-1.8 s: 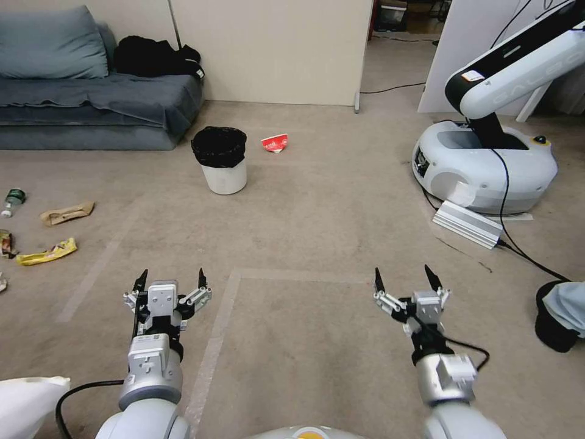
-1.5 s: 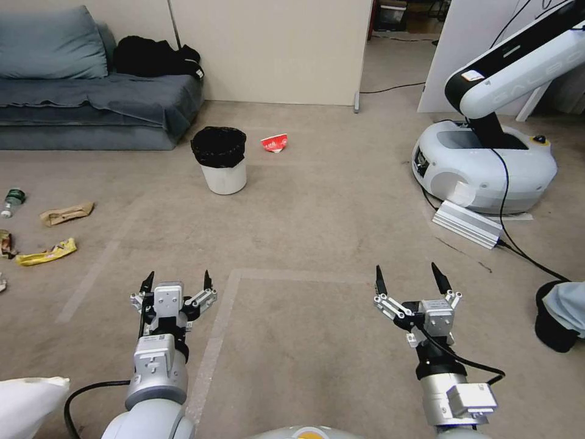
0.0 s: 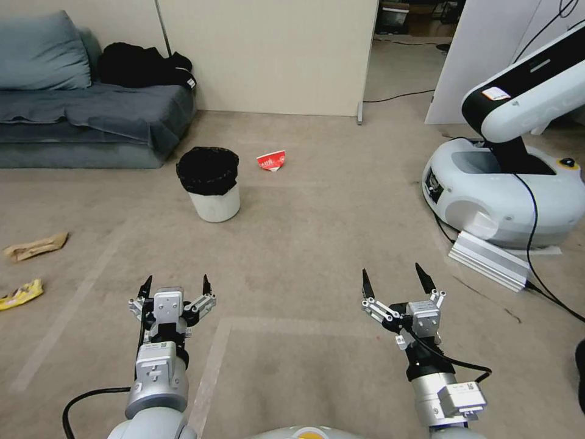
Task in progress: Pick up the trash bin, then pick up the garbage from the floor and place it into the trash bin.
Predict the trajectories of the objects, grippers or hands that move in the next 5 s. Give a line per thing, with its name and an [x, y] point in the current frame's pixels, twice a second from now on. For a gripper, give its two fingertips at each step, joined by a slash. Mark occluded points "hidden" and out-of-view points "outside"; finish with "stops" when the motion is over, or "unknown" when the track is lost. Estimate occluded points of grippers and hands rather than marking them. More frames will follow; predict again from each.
white trash bin with black liner: [209, 184] [201, 204] [190, 231] [176, 263] [161, 301] [150, 327] stops
crushed red paper cup: [271, 161] [270, 175] [268, 193] [266, 213] [264, 237] [262, 252] stops
crumpled brown paper bag: [37, 247] [12, 274] [1, 312] hidden hidden hidden hidden hidden hidden hidden hidden
robot's left gripper: [151, 279]/[204, 276] [148, 278]/[203, 275] [146, 278]/[201, 274] [145, 278]/[200, 274] [145, 277]/[200, 273] [143, 277]/[198, 273] [122, 280]/[180, 273] [77, 292]/[138, 276] [79, 311]/[134, 289] [74, 325]/[125, 301] [71, 340]/[121, 315]

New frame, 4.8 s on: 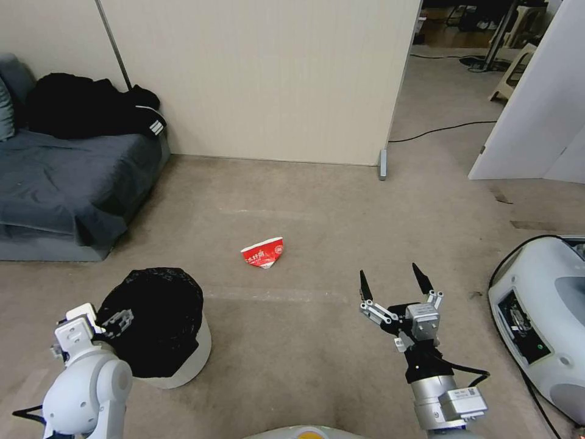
white trash bin with black liner: [150, 327] [151, 329] [152, 331] [163, 327] [177, 323] [188, 318] [190, 315] [192, 311] [192, 308] stops
crushed red paper cup: [262, 252] [264, 253] [265, 253] [264, 253] [263, 253] [262, 253] [262, 254] [262, 256] [261, 261] [261, 272] [276, 274]
robot's left gripper: [67, 334]/[118, 308] [81, 352]/[126, 329] [89, 357]/[111, 345] [105, 356]/[121, 348] [135, 336]/[139, 334] [131, 324]/[131, 324] [132, 310]/[132, 309] [134, 305]/[134, 305] [133, 302]/[133, 302] stops
robot's right gripper: [413, 267]/[362, 273] [414, 266]/[363, 273] [412, 267]/[361, 274] [412, 266]/[362, 273] [411, 264]/[361, 271] [411, 262]/[360, 270] [412, 257]/[361, 264] [407, 256]/[357, 265] stops

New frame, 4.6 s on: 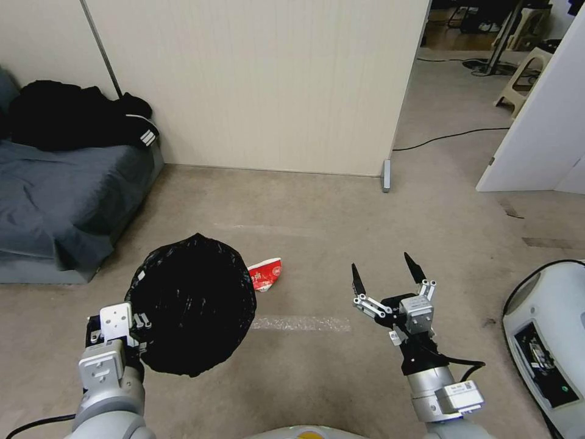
crushed red paper cup: [261, 274] [280, 274] [298, 273] [329, 275] [336, 275] [336, 275] [338, 286] [339, 299] stops
crumpled brown paper bag: hidden hidden hidden [4, 336] [4, 336] [4, 336] [2, 349] [0, 366] stops
robot's right gripper: [405, 256]/[354, 267] [405, 256]/[354, 267] [406, 254]/[355, 265] [406, 255]/[354, 266] [406, 255]/[354, 266] [405, 255]/[354, 266] [404, 256]/[353, 268] [403, 256]/[352, 268] [402, 249]/[352, 261] [386, 230]/[351, 253] [370, 254]/[356, 289]

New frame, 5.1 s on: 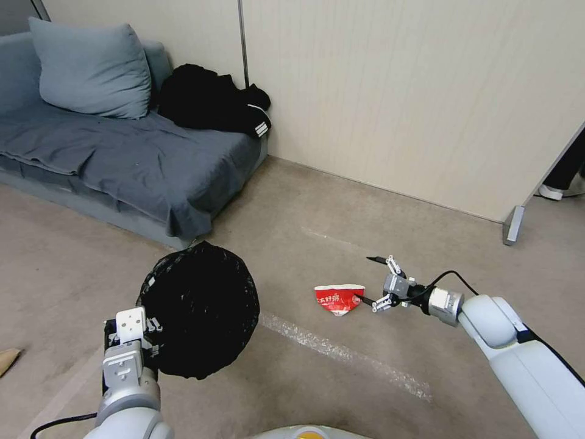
white trash bin with black liner: [197, 310] [197, 312] [196, 313] [195, 316] [196, 316] [199, 315] [201, 314] [203, 314] [211, 317] [216, 318] [218, 317]
crushed red paper cup: [339, 299] [339, 299] [339, 299] [339, 299] [338, 296] [334, 290] [330, 283] [315, 255] [268, 247] [229, 284] [218, 310]
robot's left gripper: [140, 306]/[140, 306] [140, 308]/[140, 307] [138, 309]/[138, 309] [136, 313]/[136, 313] [138, 313]/[138, 313] [141, 312]/[141, 312] [143, 311]/[143, 311] [147, 308]/[147, 308] [154, 310]/[155, 310] [162, 310]/[162, 310] [163, 308]/[164, 308]
robot's right gripper: [368, 259]/[356, 294] [359, 275]/[351, 310] [347, 282]/[339, 314] [346, 268]/[336, 296] [343, 286]/[336, 303] [339, 302]/[339, 304] [339, 307]/[339, 307] [323, 249]/[323, 249] [292, 232]/[292, 232] [240, 298]/[240, 298] [237, 308]/[235, 313]

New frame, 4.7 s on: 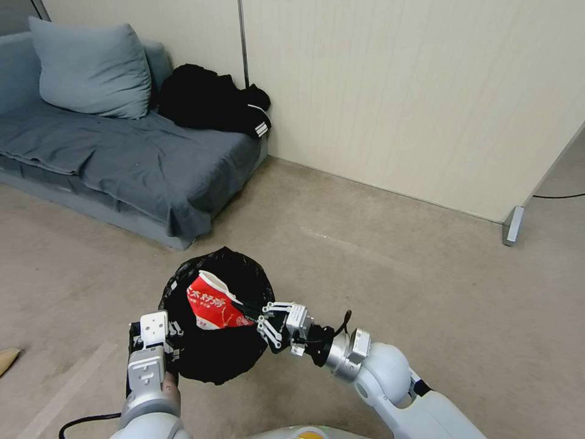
crushed red paper cup: [218, 302] [219, 316] [220, 330] [212, 331] [210, 327] stops
crumpled brown paper bag: [0, 366] [0, 366] [0, 366] [0, 366] [0, 358] [54, 320] [121, 275] [187, 236] [247, 220] [268, 218] [289, 216]
robot's right gripper: [235, 304]/[235, 305] [239, 299]/[232, 314] [247, 278]/[223, 321] [339, 229]/[292, 257] [353, 261]/[307, 276] [354, 260]/[308, 275] [353, 256]/[308, 270] [352, 254]/[307, 268] [350, 254]/[305, 269] stops

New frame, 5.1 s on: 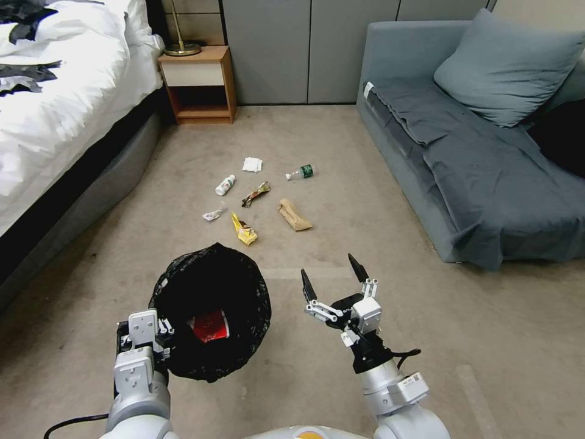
crumpled brown paper bag: [293, 216] [293, 234] [292, 264] [291, 309] [292, 328] [292, 328] [292, 328] [291, 327] [290, 324] [291, 315] [278, 274]
robot's right gripper: [349, 257]/[303, 272] [349, 258]/[304, 273] [347, 258]/[302, 274] [343, 259]/[298, 276] [340, 259]/[296, 277] [328, 275]/[290, 291] [309, 317]/[279, 333] [303, 322]/[277, 340] [304, 324]/[288, 335] [297, 329]/[294, 331] [286, 292]/[286, 293]

